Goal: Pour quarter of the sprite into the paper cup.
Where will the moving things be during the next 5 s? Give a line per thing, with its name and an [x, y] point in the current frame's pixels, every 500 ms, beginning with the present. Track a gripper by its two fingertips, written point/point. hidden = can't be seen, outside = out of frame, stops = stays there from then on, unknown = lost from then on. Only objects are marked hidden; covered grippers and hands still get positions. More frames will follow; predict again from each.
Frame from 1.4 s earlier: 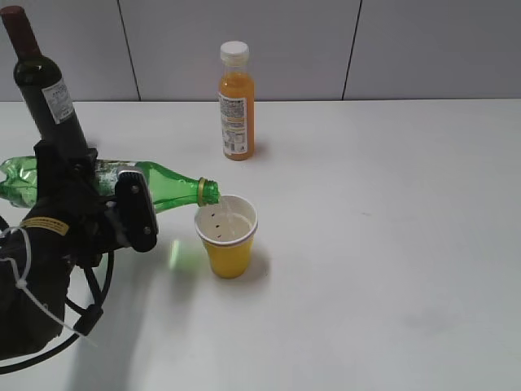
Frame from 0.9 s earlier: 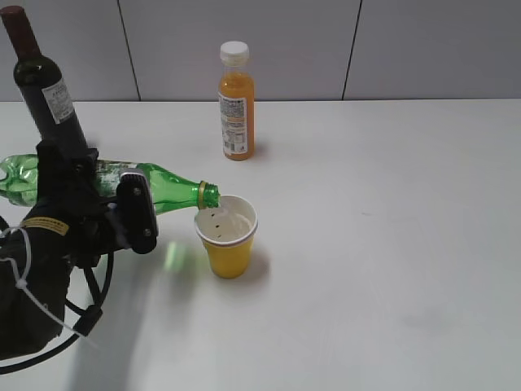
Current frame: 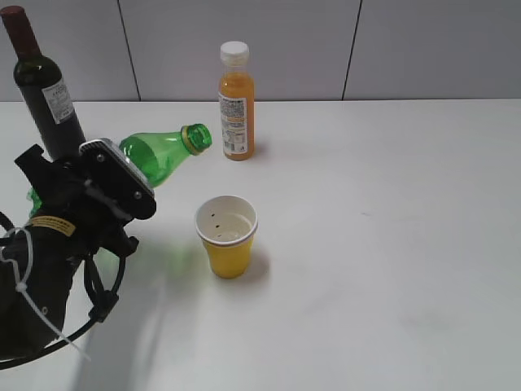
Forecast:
green Sprite bottle: [114, 173] [109, 161] [99, 149] [90, 130] [94, 108] [105, 112] [110, 116] stops
robot's left gripper: [87, 156]/[115, 184] [84, 163]/[123, 176] [86, 166]/[124, 167] [87, 143]/[122, 144] [90, 118]/[123, 119] [104, 122]/[135, 124] [99, 123]/[142, 125] [83, 118]/[133, 121] [51, 129]/[104, 135] [24, 116]/[81, 132] outside/[45, 156]

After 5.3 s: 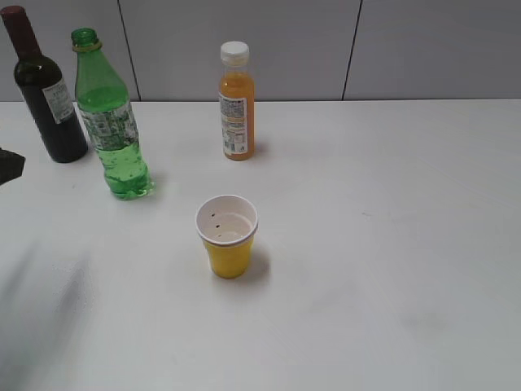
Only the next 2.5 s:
robot's left gripper: outside/[18, 161] outside outside outside stops

